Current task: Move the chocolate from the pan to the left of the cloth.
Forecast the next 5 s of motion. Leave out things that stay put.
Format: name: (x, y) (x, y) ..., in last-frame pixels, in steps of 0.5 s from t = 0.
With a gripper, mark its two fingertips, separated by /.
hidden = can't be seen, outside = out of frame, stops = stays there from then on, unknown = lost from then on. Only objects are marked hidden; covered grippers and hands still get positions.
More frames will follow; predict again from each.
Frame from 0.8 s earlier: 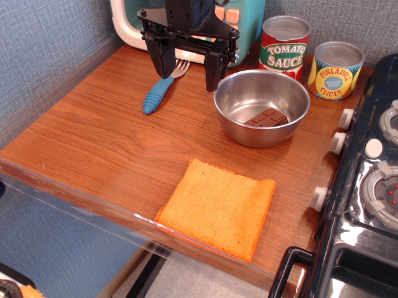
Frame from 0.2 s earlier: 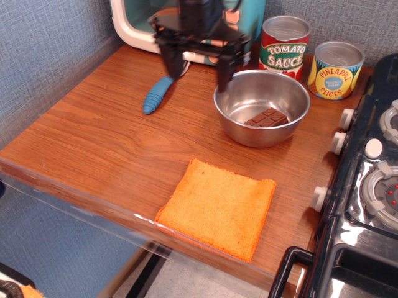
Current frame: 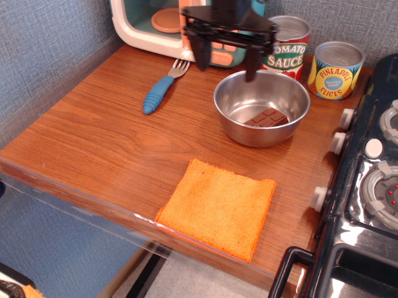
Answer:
brown chocolate bar: (264, 121) (264, 121) (264, 121) (260, 120) (258, 119) (258, 117) (274, 79) (262, 79) (234, 144) (220, 175) (188, 163)
black robot gripper: (203, 70)/(249, 81) (230, 77)/(275, 88) (227, 109)/(271, 123) (232, 116)/(274, 128) (236, 120)/(275, 130) (241, 119)/(273, 127) (258, 82)/(291, 86) (247, 80)/(282, 86) (222, 139)/(255, 152) (208, 167)/(240, 184) (177, 154)/(208, 171)

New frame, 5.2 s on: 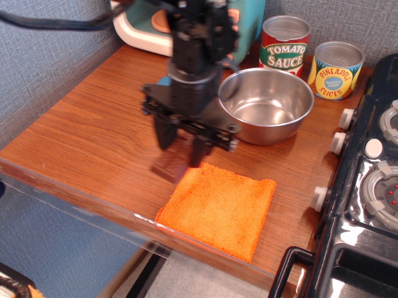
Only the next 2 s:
brown chocolate bar: (175, 158) (152, 165) (129, 172) (128, 174) (126, 175)
black robot gripper: (165, 148)/(195, 166) (139, 149)/(173, 164) (113, 150)/(150, 162) (116, 136)/(156, 148) (118, 121)/(162, 134)

